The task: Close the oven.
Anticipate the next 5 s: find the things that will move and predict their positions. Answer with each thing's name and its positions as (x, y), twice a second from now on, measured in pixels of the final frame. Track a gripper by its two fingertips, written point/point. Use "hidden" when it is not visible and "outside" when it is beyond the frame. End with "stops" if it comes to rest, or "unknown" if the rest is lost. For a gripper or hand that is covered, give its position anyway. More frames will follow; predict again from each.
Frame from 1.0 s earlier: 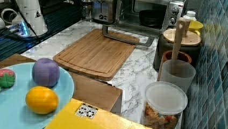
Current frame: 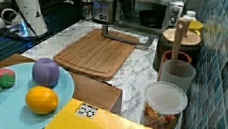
toaster oven door: (132, 33) (132, 33) (132, 33) (132, 33) (132, 33) (132, 33) (132, 32) (133, 30) (134, 25) (136, 21) (138, 18)
robot gripper: outside outside (114, 29)/(116, 28) (121, 35)/(123, 34) (122, 37)/(125, 36) (122, 37)/(125, 36) (123, 37)/(125, 37) (122, 32)/(124, 32) (124, 25)/(127, 24) (126, 17)/(129, 17) outside

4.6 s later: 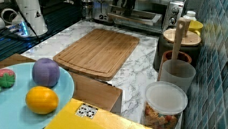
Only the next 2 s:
toaster oven door: (136, 20) (138, 17) (140, 15) stops

